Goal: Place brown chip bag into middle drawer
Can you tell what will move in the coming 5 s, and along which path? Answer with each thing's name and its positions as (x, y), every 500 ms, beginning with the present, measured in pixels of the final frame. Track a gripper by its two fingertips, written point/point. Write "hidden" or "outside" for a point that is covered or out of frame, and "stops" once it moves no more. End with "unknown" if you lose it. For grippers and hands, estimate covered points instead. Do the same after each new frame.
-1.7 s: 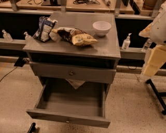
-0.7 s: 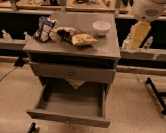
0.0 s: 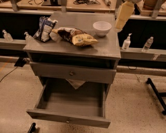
brown chip bag: (75, 36) (75, 36) (75, 36) (75, 36) (75, 36) (75, 36) (74, 36) (72, 36) (72, 36) (74, 33) (77, 31)
robot gripper with yellow fingers: (117, 31)/(120, 1) (110, 33)/(113, 3) (95, 41)/(99, 10) (82, 48)/(87, 18) (79, 47)/(85, 18) (77, 53)/(82, 25) (74, 54)/(79, 29) (72, 49)/(76, 34) (76, 41)/(78, 34) (83, 33)/(84, 28) (89, 29)/(90, 23)

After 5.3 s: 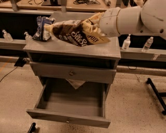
brown chip bag: (78, 30) (77, 50) (75, 71) (77, 73) (84, 82) (88, 92) (85, 97) (81, 99) (80, 100) (81, 100) (80, 103)
robot gripper with yellow fingers: (91, 28)/(92, 22) (91, 48)/(91, 42) (91, 67)/(91, 61) (93, 69)/(93, 64) (100, 81)/(100, 76) (103, 91)/(103, 87) (99, 96)/(99, 91) (94, 98)/(94, 94) (93, 99)/(93, 95) (92, 101)/(92, 94) (88, 107)/(91, 89)

